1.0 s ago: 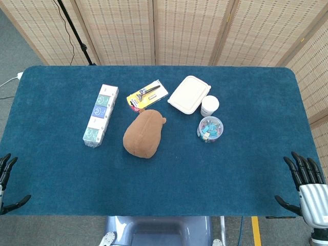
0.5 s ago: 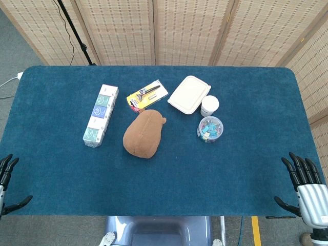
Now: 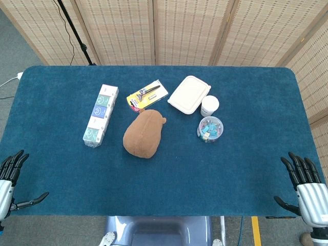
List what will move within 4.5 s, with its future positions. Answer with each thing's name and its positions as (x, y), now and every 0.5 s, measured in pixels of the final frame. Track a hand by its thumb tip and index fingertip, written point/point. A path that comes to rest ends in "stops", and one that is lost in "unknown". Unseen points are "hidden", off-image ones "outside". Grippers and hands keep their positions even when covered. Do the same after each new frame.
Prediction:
left robot hand: (48, 193)/(28, 154) (73, 175)/(57, 136) (109, 154)/(99, 116) (143, 139)/(135, 107) (159, 134)/(150, 106) (165, 138)/(156, 110) (166, 138)/(158, 111) (163, 136)/(156, 105) (133, 139)/(127, 103) (75, 167)/(72, 130)
right robot hand: (274, 197)/(281, 158) (273, 198)/(278, 159) (272, 197)/(278, 158) (271, 198)/(276, 158) (270, 199)/(274, 158) (271, 199)/(276, 158) (271, 200)/(275, 159) (270, 201)/(274, 160) (268, 203)/(271, 162) (265, 204)/(269, 163)

